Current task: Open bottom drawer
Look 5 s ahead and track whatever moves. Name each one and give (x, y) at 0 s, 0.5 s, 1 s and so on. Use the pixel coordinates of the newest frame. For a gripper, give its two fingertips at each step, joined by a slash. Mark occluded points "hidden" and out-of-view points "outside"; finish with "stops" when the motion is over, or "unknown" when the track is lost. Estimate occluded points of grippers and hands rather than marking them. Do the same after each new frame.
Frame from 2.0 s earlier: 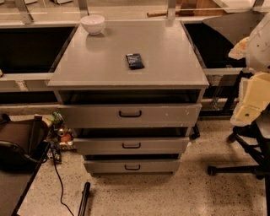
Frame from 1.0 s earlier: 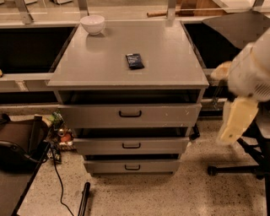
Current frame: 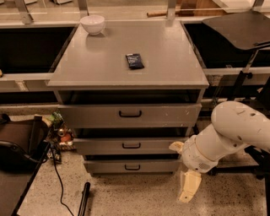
robot gripper with yellow fingers: (170, 147)/(183, 200) (168, 147)/(178, 198) (165, 147)/(174, 195) (163, 149)/(168, 192) (160, 154)/(165, 194) (159, 159)/(163, 197) (159, 162)/(161, 198) (158, 164)/(158, 198) (157, 162)/(157, 194) (156, 159)/(155, 189) (156, 159)/(154, 185)

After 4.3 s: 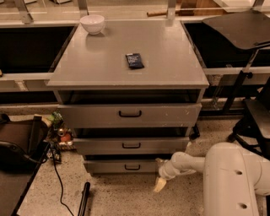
gray drawer with black handle: (132, 164) (132, 164) (132, 165) (132, 167) (132, 171) stops
robot gripper with yellow fingers: (157, 159)/(156, 191) (156, 159)/(154, 187) (156, 159)/(153, 183) (155, 162)/(152, 179) (152, 171)/(152, 179) (152, 172)/(152, 180) (152, 172)/(151, 180) (153, 163)/(151, 186) (152, 159)/(151, 193) (146, 164)/(151, 197) (143, 170)/(148, 199)

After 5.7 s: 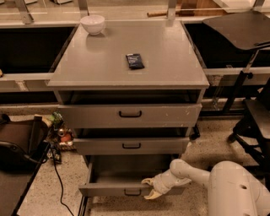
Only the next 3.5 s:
gray drawer with black handle: (132, 176) (132, 180) (132, 182) (132, 183) stops
robot gripper with yellow fingers: (142, 182)/(145, 197) (142, 189)/(144, 198) (142, 193)/(144, 200) (142, 196)/(145, 203) (142, 199)/(145, 207) (142, 199)/(145, 207) (142, 197)/(148, 213) (145, 185)/(160, 214)

